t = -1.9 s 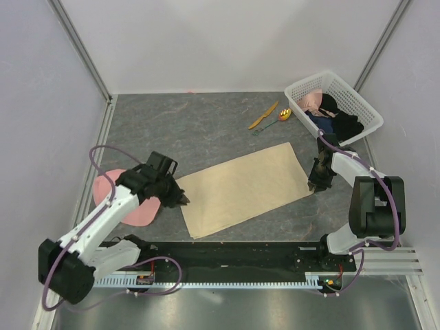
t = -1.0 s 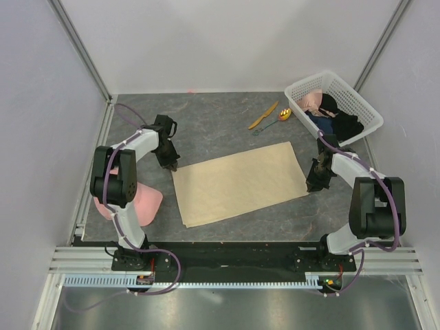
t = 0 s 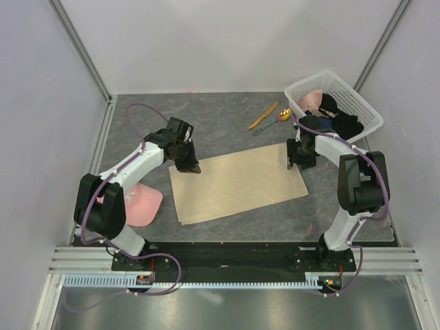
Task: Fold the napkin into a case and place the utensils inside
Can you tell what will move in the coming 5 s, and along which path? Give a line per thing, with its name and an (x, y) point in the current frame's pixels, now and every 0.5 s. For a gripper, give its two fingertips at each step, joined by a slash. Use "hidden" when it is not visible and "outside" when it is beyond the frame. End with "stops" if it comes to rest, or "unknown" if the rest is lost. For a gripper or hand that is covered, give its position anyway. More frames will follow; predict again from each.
beige cloth napkin: (238, 183) (239, 183) (247, 182) (255, 184) (244, 186) (238, 187) (233, 189) (234, 190) (232, 190) stops
robot's left gripper: (200, 171)/(200, 171) (203, 176)/(204, 176) (220, 178)/(220, 178) (245, 181)/(245, 181) (223, 177)/(223, 177) (209, 196)/(209, 196) (207, 199)/(207, 199) (205, 196)/(205, 196) (205, 196)/(205, 196) (200, 197)/(200, 197) (191, 178)/(193, 177)
robot's right gripper: (288, 168)/(301, 168) (292, 168)/(293, 168) (300, 169)/(300, 169) (295, 161)/(295, 161) (267, 162)/(267, 162) (229, 175)/(229, 175) (217, 180)/(217, 180) (215, 187)/(215, 187) (210, 188)/(210, 188) (207, 190)/(210, 190) (206, 176)/(213, 177)

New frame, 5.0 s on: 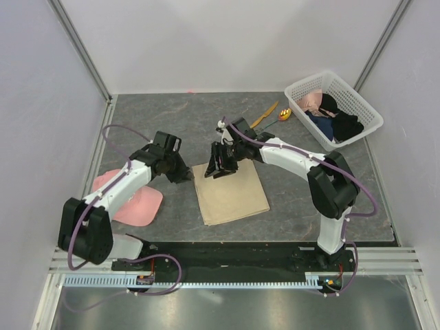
robot's left gripper: (191, 178)/(193, 177) (194, 174)/(195, 173) (198, 167)/(200, 166) (206, 209)/(207, 208) (201, 180)/(203, 178) (196, 166)/(197, 165) (195, 169)/(196, 168) (188, 172)/(190, 171) (204, 167)/(204, 167) (201, 177)/(201, 177) (220, 215)/(220, 215)
robot's right gripper: (206, 176)/(213, 177) (211, 210)/(213, 210) (228, 191)/(232, 192) (264, 205)/(264, 205) (259, 176)/(260, 176) (246, 154)/(246, 154) (247, 155)/(247, 155) (254, 156)/(258, 156) (250, 186)/(250, 186) (255, 192)/(255, 192) (253, 161)/(253, 161)

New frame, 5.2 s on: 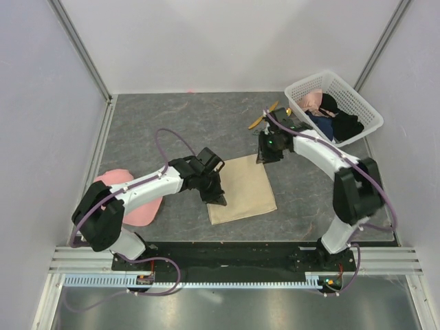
robot's left gripper: (225, 204)/(225, 204) (221, 201)/(221, 201) (220, 202)/(220, 202) (221, 202)/(221, 202) (220, 202)/(221, 202) (216, 207)/(217, 207) (210, 220)/(212, 220) (216, 211)/(217, 211) (214, 218)/(215, 218) (210, 223)/(210, 223) (210, 223)/(211, 222)
robot's right gripper: (258, 162)/(263, 162) (270, 205)/(275, 206) (270, 203)/(275, 204) (271, 203)/(275, 204) (273, 206)/(273, 206) (273, 200)/(273, 200) (243, 184)/(243, 184) (222, 174)/(222, 174) (217, 171)/(217, 171) (212, 169)/(212, 169) (210, 167)/(210, 167)

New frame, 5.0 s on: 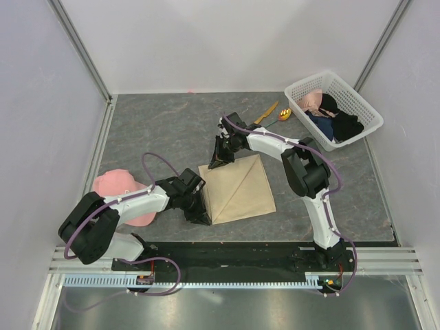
robot's left gripper: (210, 223)/(211, 223) (210, 222)/(211, 222) (208, 221)/(211, 220) (212, 208)/(213, 207) (212, 211)/(213, 211) (210, 218)/(210, 218) (212, 215)/(213, 215) (210, 217)/(212, 216) (212, 216)/(214, 215) (192, 182)/(204, 174) (194, 173)/(204, 169)
robot's right gripper: (210, 168)/(210, 168) (209, 168)/(209, 168) (203, 164)/(208, 166) (235, 149)/(239, 151) (248, 157)/(248, 157) (251, 158)/(251, 158) (235, 167)/(236, 167) (238, 182)/(238, 182) (228, 183)/(229, 184) (231, 179)/(235, 179) (232, 181)/(237, 181)

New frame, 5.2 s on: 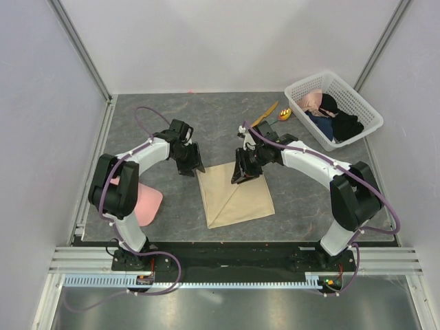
beige cloth napkin: (236, 192) (236, 192) (236, 192) (236, 192) (237, 192) (239, 194) (240, 195) (240, 195) (239, 195) (227, 205) (175, 196)
robot's left gripper: (195, 175)/(205, 171) (198, 178)/(206, 176) (194, 175)/(202, 174) (196, 177)/(203, 176) (204, 176)/(204, 176) (206, 179)/(206, 179) (207, 180)/(207, 180) (207, 180)/(207, 180) (206, 182)/(206, 182) (197, 172)/(197, 172) (162, 149)/(162, 149)
robot's right gripper: (232, 182)/(237, 182) (228, 187)/(232, 187) (225, 189)/(229, 189) (223, 192)/(228, 191) (210, 206)/(218, 203) (205, 218)/(213, 214) (209, 222)/(216, 218) (215, 220)/(217, 219) (217, 220)/(217, 220) (198, 215)/(198, 215) (152, 203)/(152, 203)

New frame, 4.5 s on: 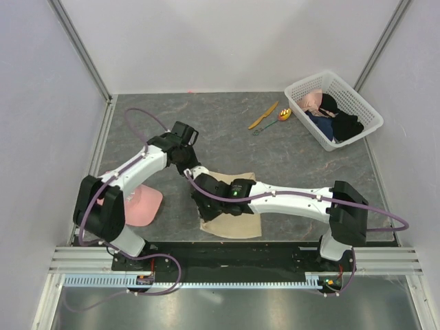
beige cloth napkin: (229, 205) (177, 197) (187, 201) (205, 204) (208, 204) stops
robot's left gripper: (199, 173)/(199, 173) (162, 149)/(162, 149) (211, 166)/(211, 166) (227, 167)/(236, 165) (228, 169)/(238, 168) (235, 219)/(245, 221) (234, 226)/(241, 228) (234, 228)/(241, 230) (240, 229)/(240, 229) (245, 228)/(245, 228) (235, 220)/(246, 221)
robot's right gripper: (201, 216)/(201, 216) (150, 202)/(150, 202) (215, 214)/(215, 214) (237, 216)/(239, 216) (252, 213)/(259, 214) (248, 230)/(252, 232) (245, 230)/(248, 231) (244, 230)/(246, 230) (245, 231)/(245, 231) (245, 231)/(245, 231) (248, 231)/(251, 232)

